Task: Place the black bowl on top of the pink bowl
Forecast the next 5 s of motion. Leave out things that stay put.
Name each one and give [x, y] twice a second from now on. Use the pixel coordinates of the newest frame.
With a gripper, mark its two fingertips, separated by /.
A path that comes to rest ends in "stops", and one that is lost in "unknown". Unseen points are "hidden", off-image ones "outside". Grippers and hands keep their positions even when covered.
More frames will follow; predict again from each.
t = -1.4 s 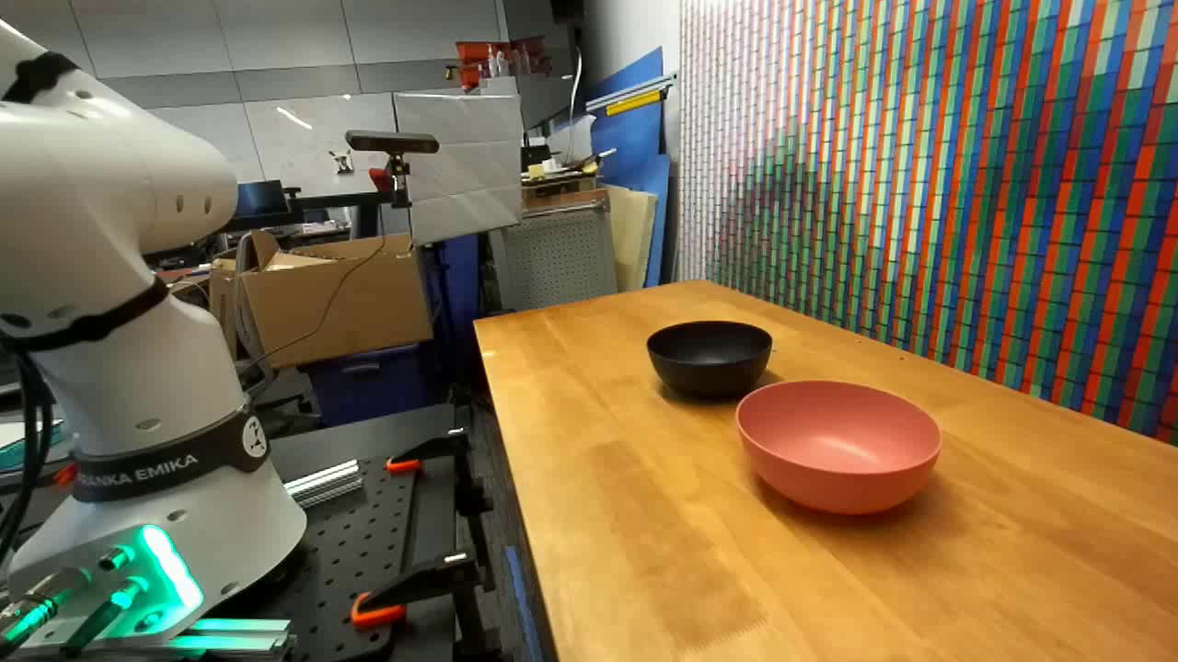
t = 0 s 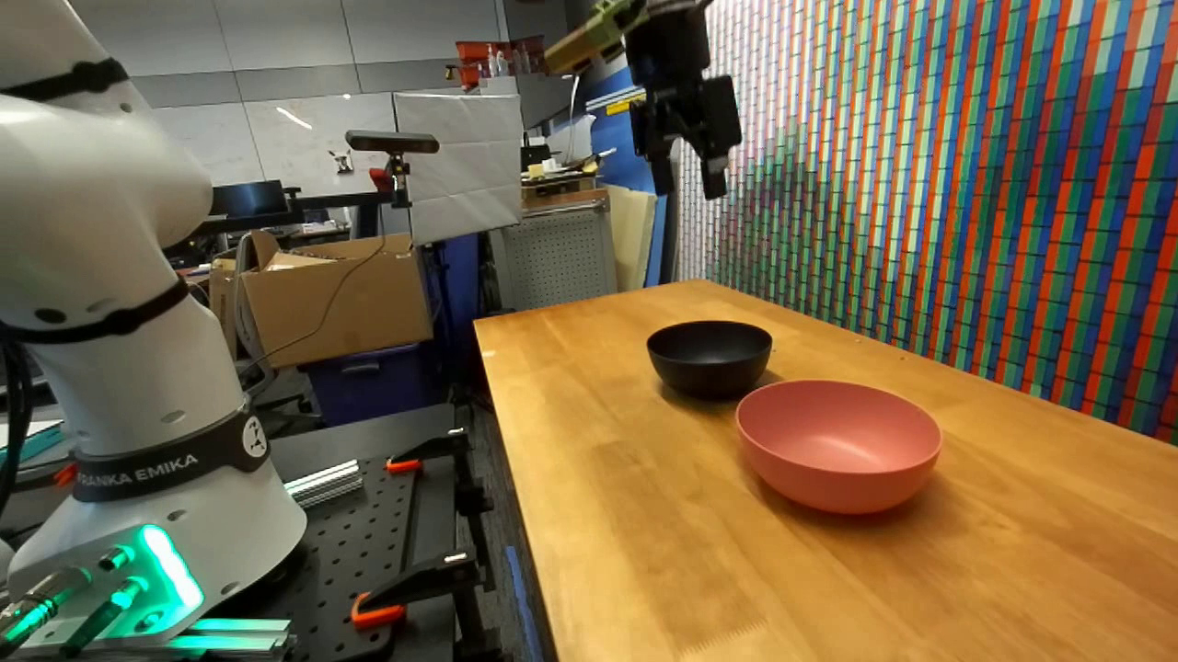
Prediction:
black bowl: [709, 360] [709, 360] [709, 360] [709, 360] [702, 360] [699, 364] [731, 354] [772, 324] [804, 327] [830, 375] [845, 432]
gripper: [716, 197]/[668, 195] [709, 289]/[662, 274] [724, 332]/[675, 317] [738, 365]/[696, 349] [727, 392]/[713, 385] [739, 382]/[734, 380] [774, 363]/[771, 362] [821, 320]/[818, 319] [865, 332]/[861, 331] [864, 383]/[858, 379] [902, 397]/[855, 369]

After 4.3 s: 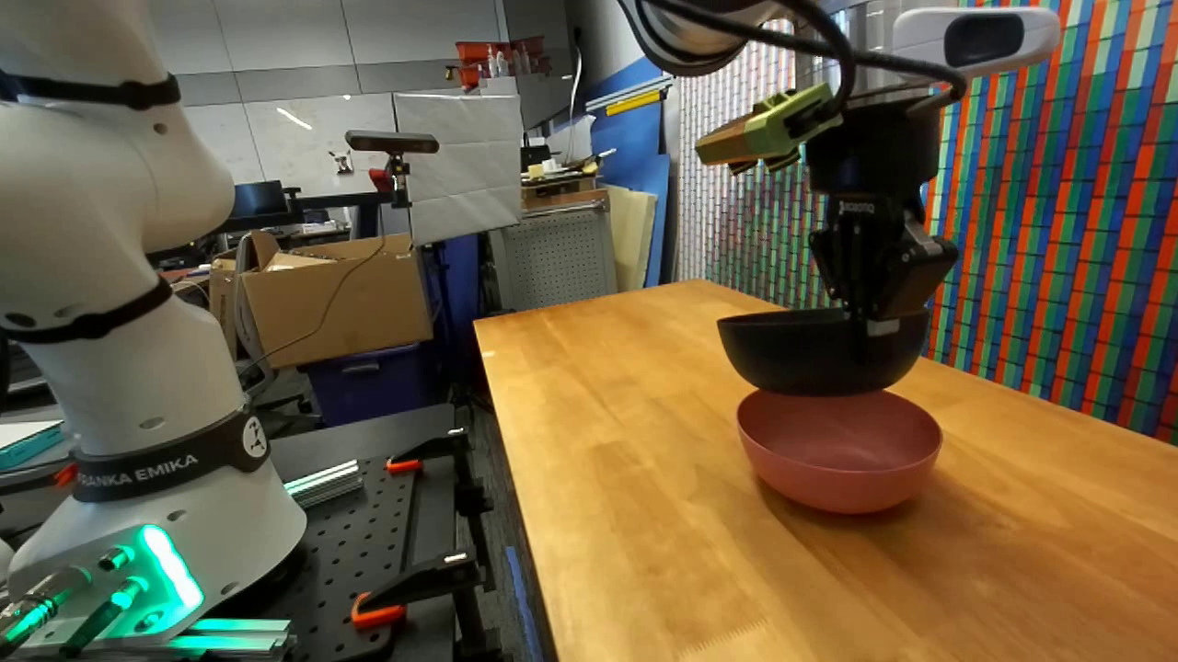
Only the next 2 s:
black bowl: [823, 349] [843, 427] stops
gripper: [872, 367]/[869, 365] [888, 401]/[855, 380] [898, 343]/[831, 311] [879, 236]/[808, 222] [885, 162]/[805, 168]

